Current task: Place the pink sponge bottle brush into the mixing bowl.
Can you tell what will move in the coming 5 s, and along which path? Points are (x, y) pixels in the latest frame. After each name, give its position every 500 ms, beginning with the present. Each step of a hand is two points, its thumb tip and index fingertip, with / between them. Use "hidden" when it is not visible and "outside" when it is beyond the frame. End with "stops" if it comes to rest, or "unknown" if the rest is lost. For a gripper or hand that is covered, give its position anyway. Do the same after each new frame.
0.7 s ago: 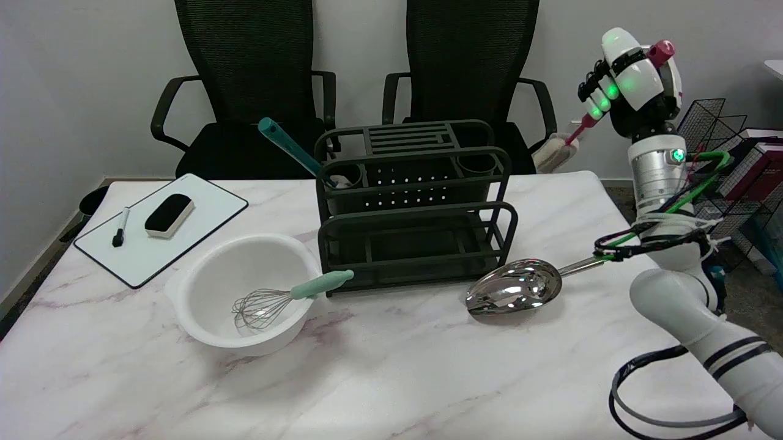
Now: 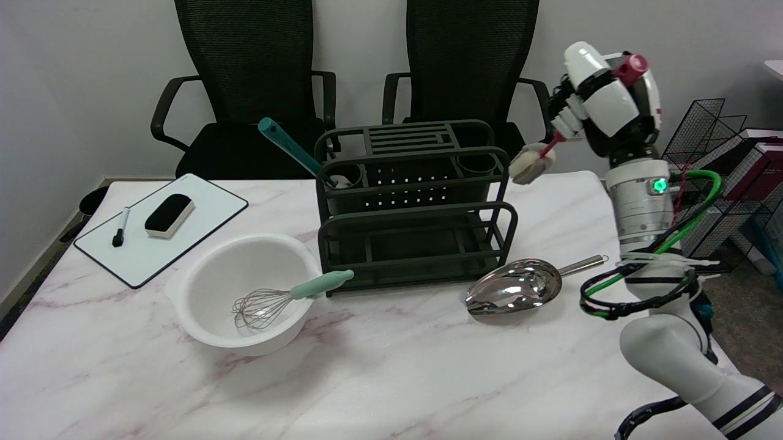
pink sponge bottle brush: (574, 122) (502, 141) (430, 159) (362, 177) (311, 193) (293, 202) (283, 209) (277, 222) (273, 240) (277, 259) (292, 279)
five-fingered robot hand: (571, 50)/(559, 92) (487, 68)/(487, 113) (402, 86)/(415, 134) (323, 102)/(347, 153) (267, 113)/(295, 163) (248, 121)/(277, 169) (238, 128)/(266, 173) (232, 142)/(260, 185) (228, 161)/(256, 203) (230, 178)/(233, 193) (229, 194)/(217, 167)

